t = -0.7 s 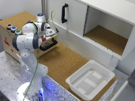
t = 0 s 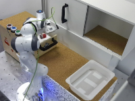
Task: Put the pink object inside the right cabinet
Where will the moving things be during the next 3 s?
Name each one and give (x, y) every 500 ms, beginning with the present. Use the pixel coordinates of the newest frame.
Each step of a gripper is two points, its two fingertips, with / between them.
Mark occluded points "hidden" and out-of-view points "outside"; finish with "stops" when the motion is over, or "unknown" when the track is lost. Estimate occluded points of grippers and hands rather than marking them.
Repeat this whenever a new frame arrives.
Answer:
pink block: (44, 36) (47, 32) (54, 35) (61, 39) (69, 43) (79, 43) (88, 40)
gripper: (46, 34)/(43, 35) (49, 29)/(46, 30) (56, 31)/(53, 32) (63, 35)/(60, 35) (71, 40)/(68, 40) (81, 42)/(78, 41) (90, 39)/(88, 38)

